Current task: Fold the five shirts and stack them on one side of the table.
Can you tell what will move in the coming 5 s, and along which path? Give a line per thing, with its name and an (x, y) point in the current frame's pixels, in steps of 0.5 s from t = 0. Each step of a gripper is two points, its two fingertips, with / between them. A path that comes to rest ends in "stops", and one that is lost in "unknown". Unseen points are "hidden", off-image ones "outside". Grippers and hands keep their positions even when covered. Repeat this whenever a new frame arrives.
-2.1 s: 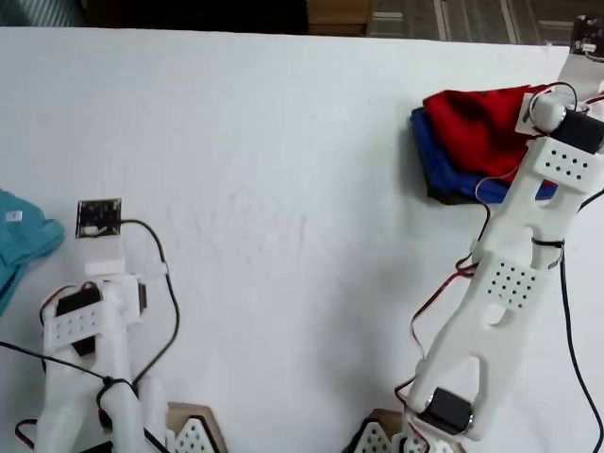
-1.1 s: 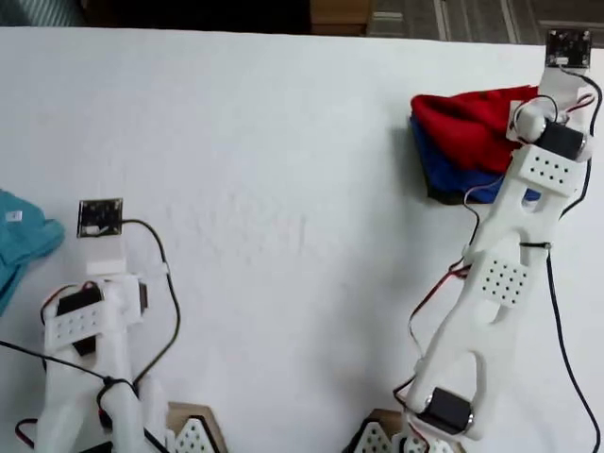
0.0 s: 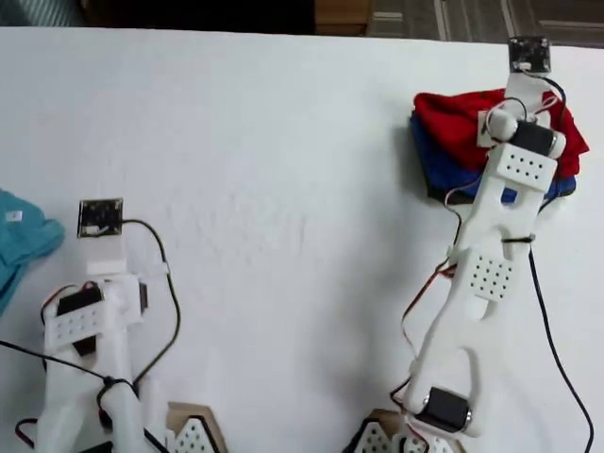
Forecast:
red folded shirt: (501, 132) (520, 126) (515, 128) (514, 129) (507, 133) (501, 139) stops
right gripper: (501, 130)/(511, 130) (516, 121)/(526, 122) (514, 120)/(523, 122) (485, 142)/(494, 142) (477, 156)/(486, 155) (470, 165)/(479, 163) (485, 158)/(494, 156) (508, 143)/(518, 142) (512, 138)/(522, 137) (516, 132)/(526, 131) (524, 110)/(534, 109)

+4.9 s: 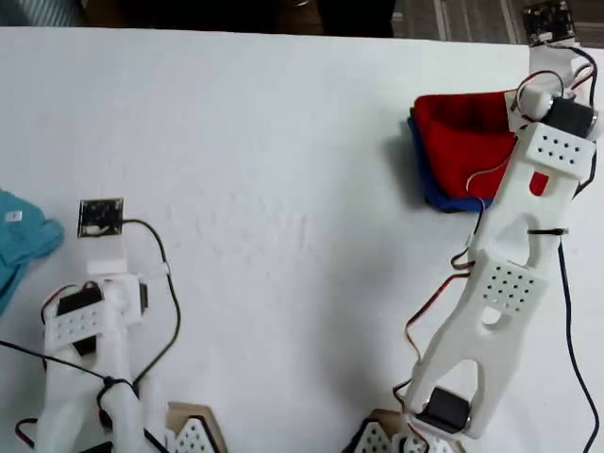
right gripper: (525, 113)/(534, 112) (523, 99)/(532, 98) (536, 81)/(545, 80) (513, 95)/(523, 94) (530, 102)/(540, 101) (541, 89)/(550, 89) (527, 112)/(536, 112) (537, 94)/(546, 94) (545, 54)/(555, 53) (508, 51)/(523, 48) (474, 143)/(489, 140)

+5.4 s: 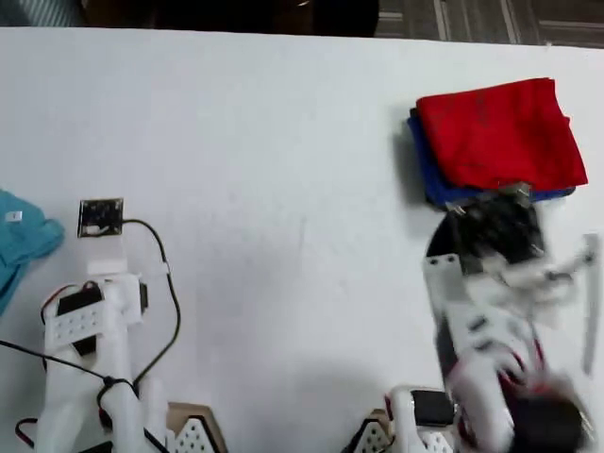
teal printed shirt: (17, 241) (17, 241) (17, 240) (17, 240) (17, 239) (17, 239) (19, 237) (19, 236) (72, 243) (126, 251) (179, 259)
left gripper: (117, 275)/(106, 277) (117, 275)/(106, 277) (97, 263)/(81, 268) (72, 249)/(50, 257) (47, 235)/(19, 246) (41, 232)/(33, 235) (50, 239)/(43, 241) (50, 207)/(42, 210) (60, 234)/(53, 234) (70, 261)/(63, 257) (80, 288)/(74, 280)
right gripper: (447, 217)/(462, 213) (400, 271)/(411, 268) (391, 282)/(401, 280) (391, 282)/(401, 280) (391, 283)/(401, 281) (391, 283)/(401, 281) (391, 283)/(401, 281) (391, 283)/(401, 281) (389, 274)/(401, 272) (387, 266)/(400, 263) (385, 257)/(400, 254)

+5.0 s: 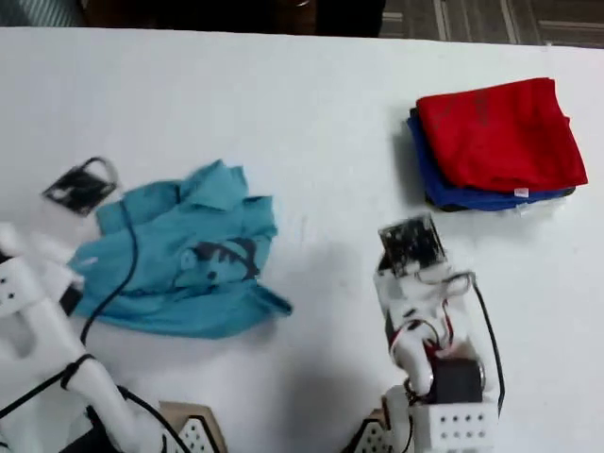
teal printed shirt: (179, 259) (175, 264) (170, 269) (167, 270) (166, 271) (166, 272) (166, 273) (175, 260) (197, 206) (210, 166) (244, 203)
left gripper: (80, 288)/(74, 280) (75, 297)/(68, 290) (69, 307)/(62, 300) (65, 307)/(58, 301) (63, 308)/(57, 301) (63, 308)/(57, 301) (63, 308)/(57, 301) (69, 285)/(62, 280) (75, 196)/(65, 194) (68, 166)/(57, 163) (115, 230)/(105, 226)
right gripper: (385, 257)/(400, 254) (303, 219)/(323, 211) (221, 182)/(245, 168) (219, 184)/(242, 171) (230, 184)/(241, 178) (226, 189)/(234, 184) (220, 195)/(227, 191) (258, 159)/(266, 155) (351, 70)/(362, 67) (455, 32)/(470, 31) (428, 138)/(440, 136)

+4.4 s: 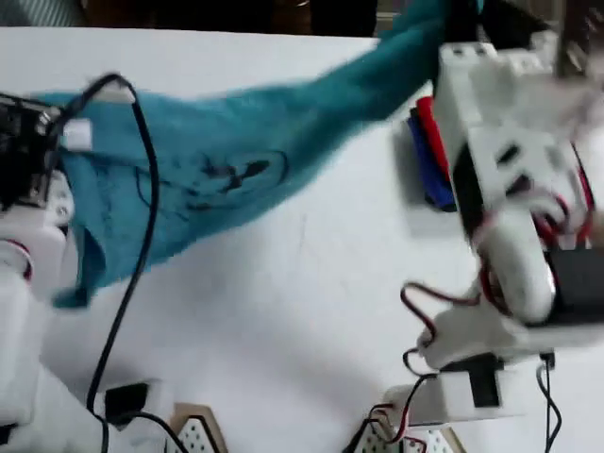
teal printed shirt: (203, 159) (237, 196) (272, 233) (285, 249) stops
left gripper: (59, 153)/(47, 151) (105, 217)/(96, 213) (152, 282)/(144, 275) (172, 309)/(164, 301) (173, 310)/(165, 302) (174, 314)/(166, 307) (174, 311)/(166, 303) (174, 297)/(164, 287) (180, 294)/(164, 279) (188, 295)/(165, 273) (189, 300)/(168, 280)
right gripper: (461, 11)/(476, 9) (433, 117)/(446, 115) (406, 222)/(417, 220) (390, 222)/(415, 215) (326, 185)/(356, 174) (280, 187)/(298, 179) (292, 173)/(301, 169) (344, 135)/(353, 133) (363, 120)/(373, 118) (372, 110)/(382, 109) (374, 109)/(384, 107)

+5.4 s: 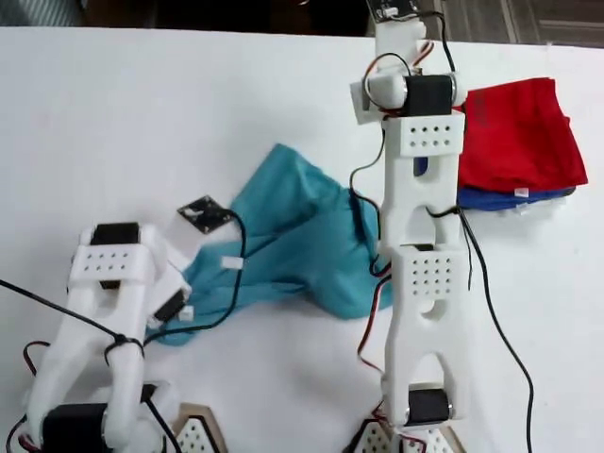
teal printed shirt: (287, 247) (280, 245) (280, 245) (280, 245) (280, 245) (280, 245) (283, 232) (291, 200) (299, 167) (339, 176) (357, 219)
left gripper: (184, 305)/(176, 297) (171, 260)/(163, 252) (172, 261)/(165, 254) (174, 263)/(166, 256) (175, 264)/(167, 257) (175, 264)/(167, 257) (172, 244)/(165, 236) (166, 193)/(158, 185) (160, 142)/(152, 134) (185, 173)/(176, 165) (208, 243)/(200, 235)
right gripper: (374, 109)/(384, 108) (384, 111)/(399, 109) (381, 189)/(399, 183) (377, 266)/(399, 257) (377, 295)/(397, 286) (380, 292)/(392, 286) (398, 250)/(408, 246) (441, 152)/(453, 150) (484, 54)/(497, 53) (524, 57)/(538, 56) (486, 101)/(498, 99)

